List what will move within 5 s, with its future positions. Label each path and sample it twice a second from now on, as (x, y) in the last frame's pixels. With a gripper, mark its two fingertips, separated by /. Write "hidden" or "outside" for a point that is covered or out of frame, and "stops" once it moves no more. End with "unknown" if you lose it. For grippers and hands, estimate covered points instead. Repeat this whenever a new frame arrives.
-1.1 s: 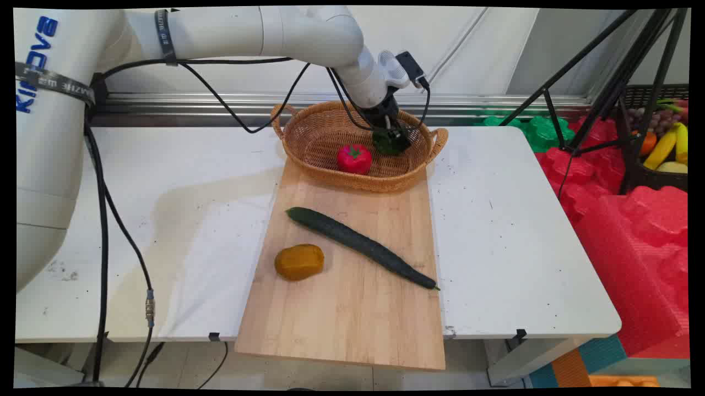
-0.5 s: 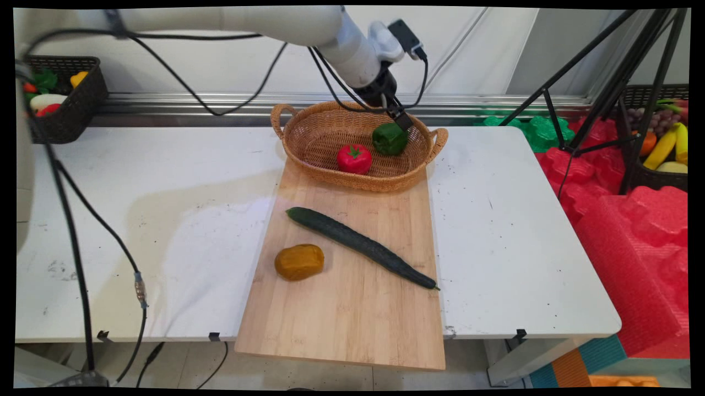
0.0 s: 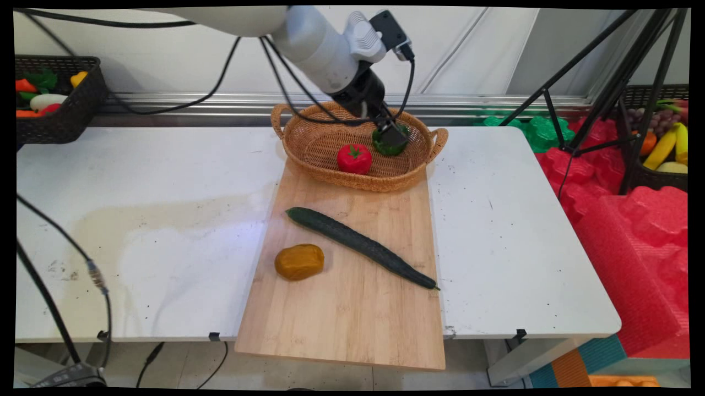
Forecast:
long dark green cucumber: (359, 243) (359, 243) (359, 243) (359, 243) (359, 243) (359, 242) (361, 235) (373, 210) (383, 166) (376, 139) (369, 113)
black robot gripper: (398, 143)/(391, 125) (366, 179)/(364, 158) (349, 203)/(353, 187) (336, 225)/(345, 212) (340, 245)/(344, 224) (345, 257)/(346, 234) (349, 248)/(350, 231) (358, 223)/(359, 205) (365, 179)/(365, 162) (364, 152)/(362, 137) (362, 126)/(359, 112)

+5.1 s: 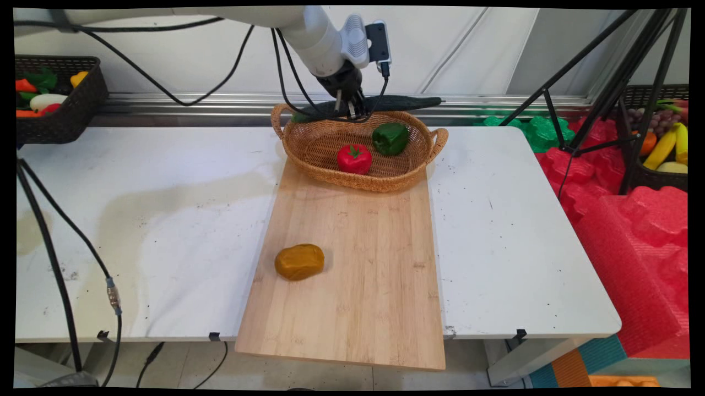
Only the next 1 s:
long dark green cucumber: (367, 106) (367, 111) (362, 121)

